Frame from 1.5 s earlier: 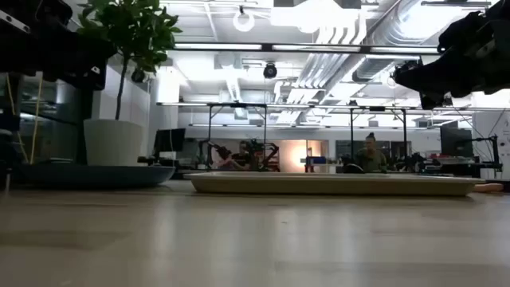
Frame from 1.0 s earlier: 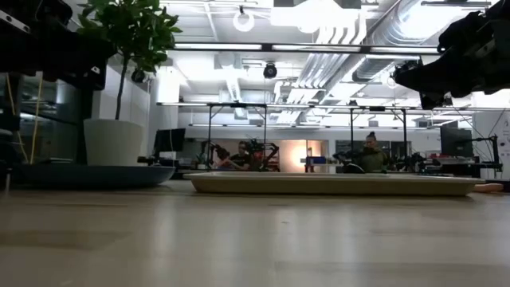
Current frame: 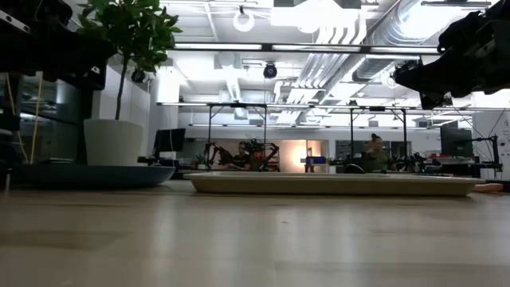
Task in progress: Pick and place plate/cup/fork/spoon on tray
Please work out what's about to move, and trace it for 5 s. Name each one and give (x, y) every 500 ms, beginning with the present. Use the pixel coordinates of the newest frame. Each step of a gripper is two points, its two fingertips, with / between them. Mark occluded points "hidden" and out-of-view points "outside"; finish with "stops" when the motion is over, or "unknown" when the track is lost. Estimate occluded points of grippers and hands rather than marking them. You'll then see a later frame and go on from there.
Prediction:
robot's right gripper: (395, 82)/(395, 82) (395, 82)/(395, 82) (395, 82)/(395, 82) (395, 82)/(395, 82) (395, 82)/(395, 82) (395, 82)/(395, 82) (395, 82)/(395, 82) (395, 82)/(395, 82) (395, 82)/(395, 82) outside outside/(496, 3)

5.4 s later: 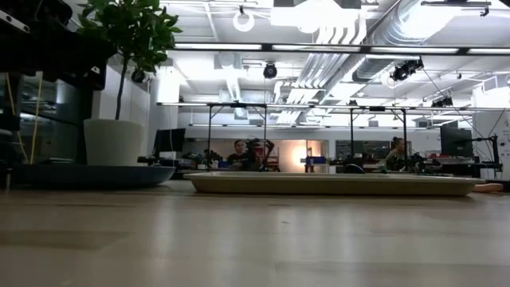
blue cup: hidden hidden hidden (377, 32) (373, 67) (369, 112) (364, 156) stops
robot's right gripper: outside outside outside (422, 18)/(422, 18) (371, 94)/(371, 94) (380, 139)/(380, 139) (379, 145)/(379, 145) (376, 145)/(378, 146) (371, 137)/(382, 139) (371, 61)/(380, 68) outside

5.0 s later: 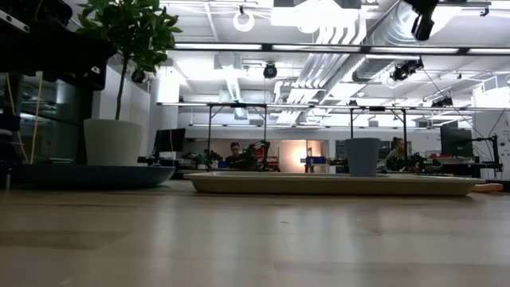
dark blue plate: (94, 176) (94, 176) (94, 176) (94, 176) (94, 176) (94, 176) (94, 176) (94, 176) (91, 176) (111, 159) (167, 117)
robot's left gripper: (112, 37)/(112, 37) (111, 13)/(111, 13) (114, 21)/(114, 21) (119, 27)/(119, 27) (122, 29)/(121, 29) (128, 19)/(128, 19) (103, 91)/(102, 85) (72, 152)/(56, 147) (67, 179)/(58, 184) (85, 155)/(84, 155) (135, 59)/(135, 59)
robot's right gripper: outside outside outside (389, 7)/(389, 7) (377, 30)/(377, 30) (374, 28)/(374, 28) (372, 32)/(372, 32) (371, 41)/(371, 41) (371, 41)/(371, 41) (371, 40)/(371, 40) (371, 36)/(371, 36)

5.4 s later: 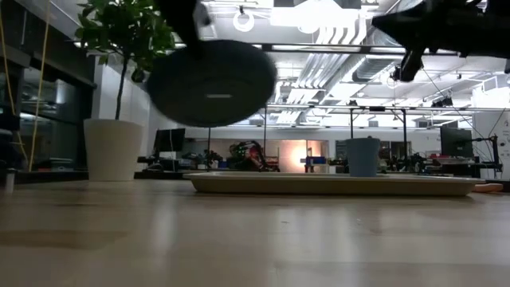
dark blue plate: (212, 84) (311, 123) (302, 162) (298, 173) stops
orange-handled fork: (470, 187) (470, 187) (470, 187) (470, 187) (470, 187) (470, 187) (470, 187) (470, 187) (470, 187) (467, 187) (464, 176)
robot's left gripper: (204, 51)/(204, 51) (296, 110)/(296, 110) (286, 165)/(286, 165) (289, 164)/(288, 167) (287, 105)/(289, 93) outside outside outside stops
robot's right gripper: (371, 20)/(371, 20) (377, 1)/(377, 1) (377, 2)/(377, 2) (377, 2)/(377, 2) (378, 0)/(377, 2) (372, 42)/(386, 57) (435, 147)/(462, 152) (439, 168)/(458, 170) (445, 186)/(461, 185) (450, 193)/(456, 192) (461, 183)/(463, 182)

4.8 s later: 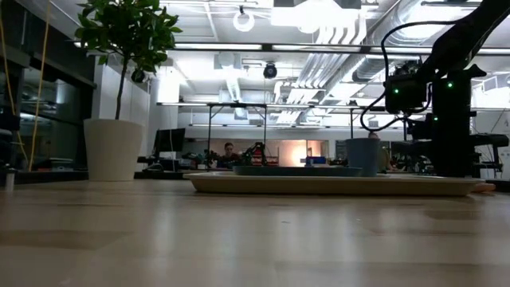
dark blue plate: (298, 174) (298, 174) (298, 174) (298, 174) (298, 174) (298, 174) (298, 174) (311, 174) (325, 175) stops
orange-handled fork: (465, 187) (464, 161) (390, 82) (373, 68) (366, 62) (366, 62) (364, 60) (363, 59) (362, 59) (361, 58) hidden
robot's left gripper: outside outside outside (236, 92)/(238, 89) (226, 156)/(226, 156) (220, 160)/(220, 160) (219, 169)/(219, 169) (242, 167)/(242, 167) (266, 160)/(266, 160) (253, 102)/(253, 102) outside
robot's right gripper: (454, 190)/(457, 189) (448, 157)/(450, 156) (378, 81)/(380, 82) (359, 62)/(360, 64) (359, 62)/(360, 64) (359, 62)/(360, 64) (355, 59)/(357, 60) (355, 59)/(357, 60) (355, 59)/(357, 60) (354, 57)/(356, 59) (330, 25)/(331, 27)

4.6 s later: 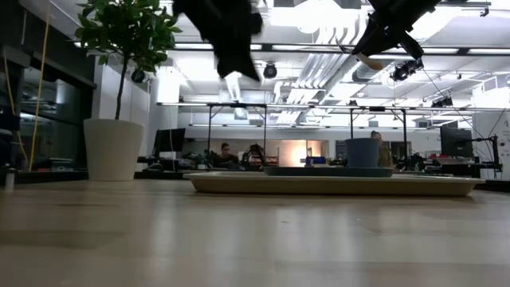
orange-handled fork: (360, 57) hidden hidden hidden (259, 1) (260, 4) hidden hidden hidden hidden hidden
robot's left gripper: (259, 71)/(259, 71) outside outside outside outside outside outside outside outside outside outside
robot's right gripper: (353, 56)/(354, 57) (318, 15)/(319, 17) outside outside outside outside outside outside outside outside outside

